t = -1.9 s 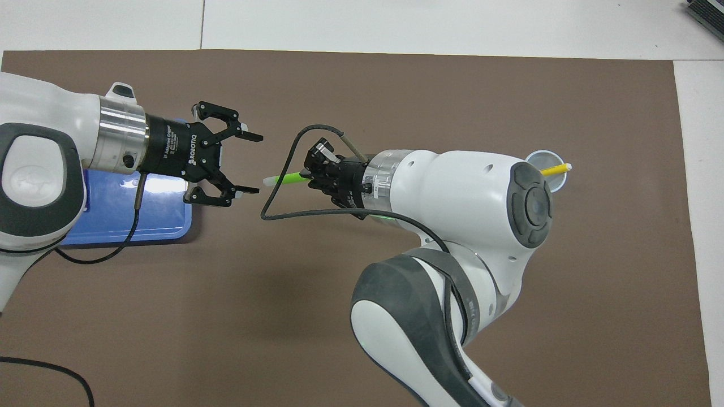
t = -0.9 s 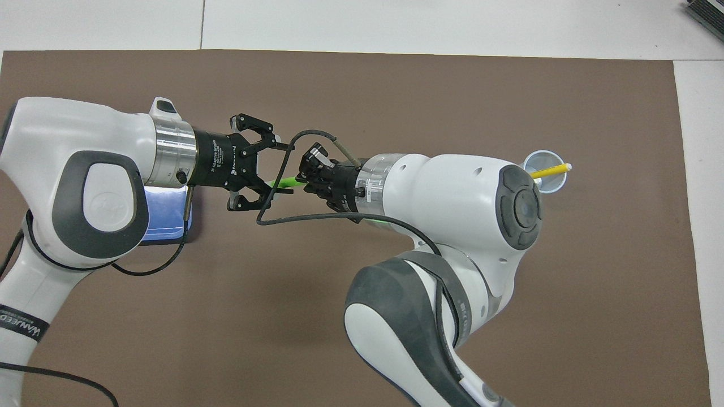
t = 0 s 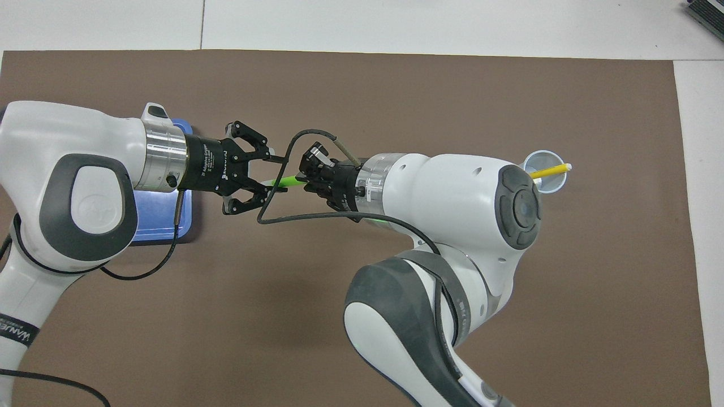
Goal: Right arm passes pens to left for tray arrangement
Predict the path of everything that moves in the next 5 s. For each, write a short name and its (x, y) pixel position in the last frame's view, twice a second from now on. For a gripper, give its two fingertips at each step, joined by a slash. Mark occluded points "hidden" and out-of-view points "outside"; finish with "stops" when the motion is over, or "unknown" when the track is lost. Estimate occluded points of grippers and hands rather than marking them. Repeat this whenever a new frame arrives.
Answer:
green pen: (288, 182) (284, 179) (281, 180) (252, 194) (219, 205) (168, 201) (128, 183) (114, 175) (114, 175) (115, 181) (116, 187)
robot's left gripper: (282, 159)/(282, 187) (284, 173)/(283, 182) (280, 174)/(280, 184) (256, 176)/(255, 186) (219, 197)/(213, 203) (170, 191)/(162, 194) (124, 176)/(116, 177) (118, 169)/(111, 170) (113, 168)/(106, 168) (116, 175)/(109, 175) (119, 181)/(112, 181)
robot's right gripper: (307, 184)/(300, 176) (308, 182)/(301, 174) (304, 186)/(297, 178) (316, 190)/(294, 163) (377, 181)/(341, 143) (509, 173)/(465, 153) (592, 191)/(540, 181) (629, 197)/(577, 193) (638, 196)/(584, 194) stops

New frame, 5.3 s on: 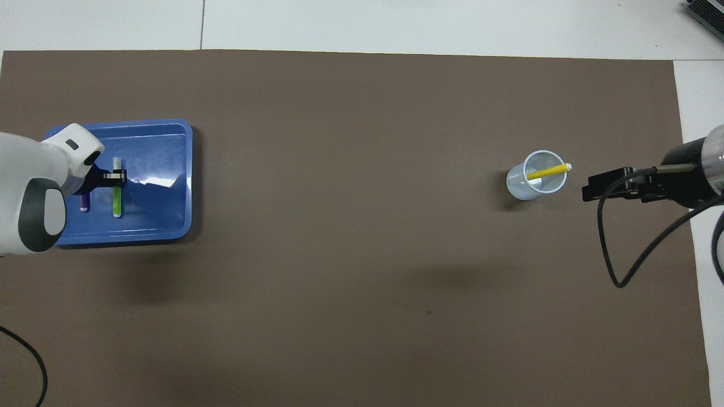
robot's left gripper: (119, 181)/(112, 181) (128, 178)/(102, 180) (124, 160)/(80, 161) (125, 161)/(79, 167) (145, 170)/(92, 178) (137, 171)/(80, 179) (136, 172)/(79, 180) (113, 177)/(55, 188) (116, 177)/(56, 187) (121, 179)/(62, 188) (121, 181)/(61, 190)
robot's right gripper: (641, 196)/(586, 195) (643, 186)/(589, 191) (645, 182)/(598, 187) (618, 172)/(581, 174) (592, 168)/(559, 166) (584, 170)/(554, 167) (578, 173)/(558, 171) (576, 174)/(559, 172) (571, 166)/(554, 165) (566, 165)/(551, 164) (563, 165)/(552, 165)

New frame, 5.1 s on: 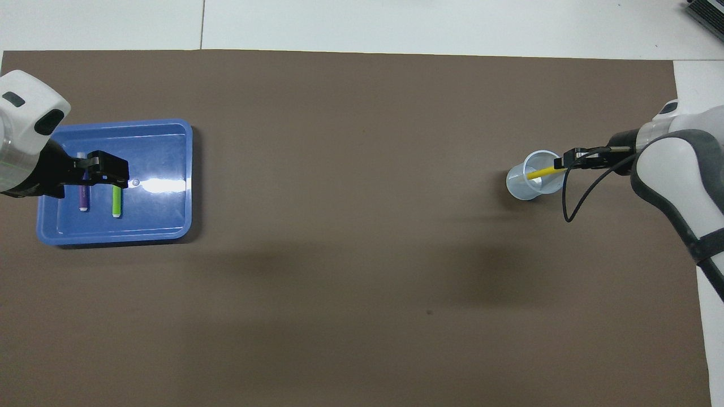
yellow pen: (545, 172) (536, 169) (529, 166) (538, 168) (558, 177) (574, 187) (515, 177) (390, 148) (319, 140) (288, 137) (279, 142)
robot's left gripper: (121, 181)/(61, 190) (121, 181)/(61, 190) (121, 181)/(61, 190) (125, 181)/(65, 190) (126, 181)/(66, 190) (136, 184)/(79, 194) (148, 187)/(93, 199) (151, 189)/(98, 202) (177, 182)/(127, 199) (210, 162)/(177, 204) (220, 150)/(197, 201)
robot's right gripper: (562, 165)/(554, 165) (557, 162)/(550, 162) (540, 154)/(533, 154) (550, 153)/(543, 153) (581, 166)/(573, 166) (608, 174)/(599, 174) (540, 163)/(531, 160) (415, 144)/(407, 136) (334, 138)/(329, 127) (308, 143)/(303, 132) (303, 147)/(298, 136)

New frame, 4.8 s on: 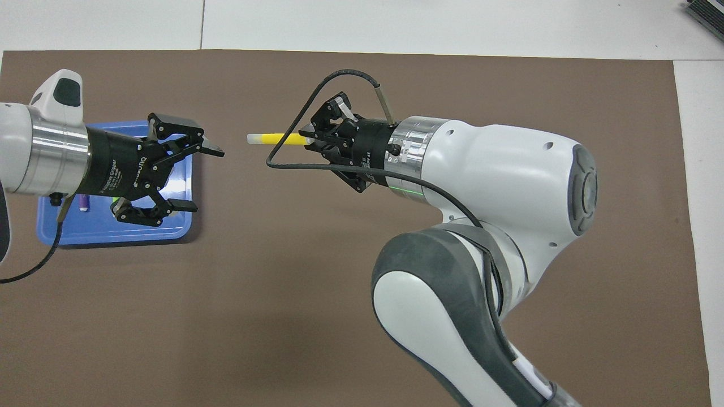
yellow pen: (285, 139) (267, 149) (257, 154) (257, 154) (255, 153) (254, 153) (251, 155) (242, 164) (223, 196) (175, 200) (142, 187)
robot's left gripper: (217, 152)/(193, 203) (234, 138)/(221, 194) (248, 121)/(247, 179) (246, 119)/(247, 172) (256, 137)/(256, 166) (257, 145)/(258, 156) (256, 146)/(257, 157) (245, 157)/(243, 167) (227, 185)/(221, 192) (181, 194)/(173, 197) (148, 181)/(139, 182)
robot's right gripper: (308, 142)/(304, 131) (291, 152)/(286, 142) (281, 158)/(277, 147) (282, 157)/(277, 147) (285, 155)/(280, 145) (284, 157)/(279, 146) (291, 159)/(281, 134) (357, 162)/(328, 113) (496, 160)/(452, 135) (612, 165)/(561, 155) (616, 181)/(563, 175)

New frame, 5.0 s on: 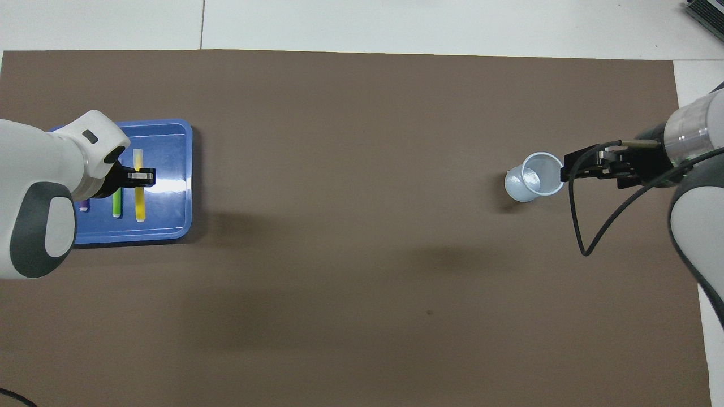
yellow pen: (139, 185) (135, 176) (139, 177) (148, 178) (153, 180) stops
robot's left gripper: (147, 180)/(138, 180) (141, 171)/(133, 171) (146, 173)/(137, 173) (158, 174)/(150, 174) (159, 174)/(152, 174) (160, 176)/(153, 177) (160, 176)/(153, 176) (162, 176)/(149, 176) (164, 174)/(143, 175) (158, 156)/(117, 158) (146, 139)/(102, 142)
robot's right gripper: (617, 182)/(563, 176) (630, 181)/(574, 177) (643, 179)/(586, 178) (642, 179)/(586, 178) (639, 182)/(582, 182) stops

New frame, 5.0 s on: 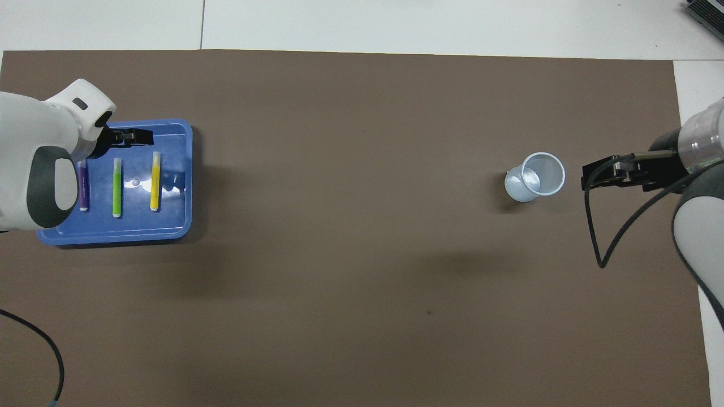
robot's left gripper: (146, 139)/(102, 142) (147, 138)/(103, 141) (142, 141)/(97, 144) (138, 159)/(88, 160) (127, 177)/(73, 179) (109, 203)/(50, 205) (108, 202)/(48, 205) (107, 201)/(46, 203) (91, 197)/(26, 199) (86, 197)/(20, 200) (86, 197)/(20, 200)

